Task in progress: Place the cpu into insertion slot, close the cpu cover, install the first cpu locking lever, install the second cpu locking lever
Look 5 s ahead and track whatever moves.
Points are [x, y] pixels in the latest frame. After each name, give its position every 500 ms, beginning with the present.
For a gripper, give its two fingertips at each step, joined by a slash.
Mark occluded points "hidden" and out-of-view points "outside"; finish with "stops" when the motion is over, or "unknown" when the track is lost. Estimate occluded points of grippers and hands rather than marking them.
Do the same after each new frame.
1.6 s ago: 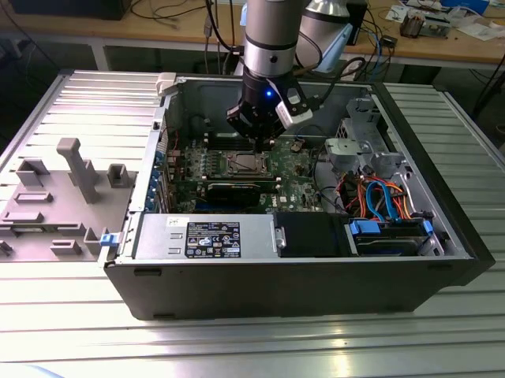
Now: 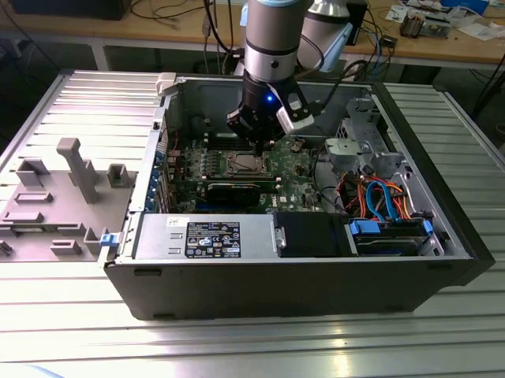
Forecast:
gripper: [258, 154]/[258, 154] [259, 161]/[258, 161] [254, 163]/[254, 163] [249, 166]/[249, 166] [237, 168]/[236, 168] [235, 170]/[234, 170] [233, 173]/[232, 173] [232, 174]/[232, 174] [230, 175]/[230, 175] stops

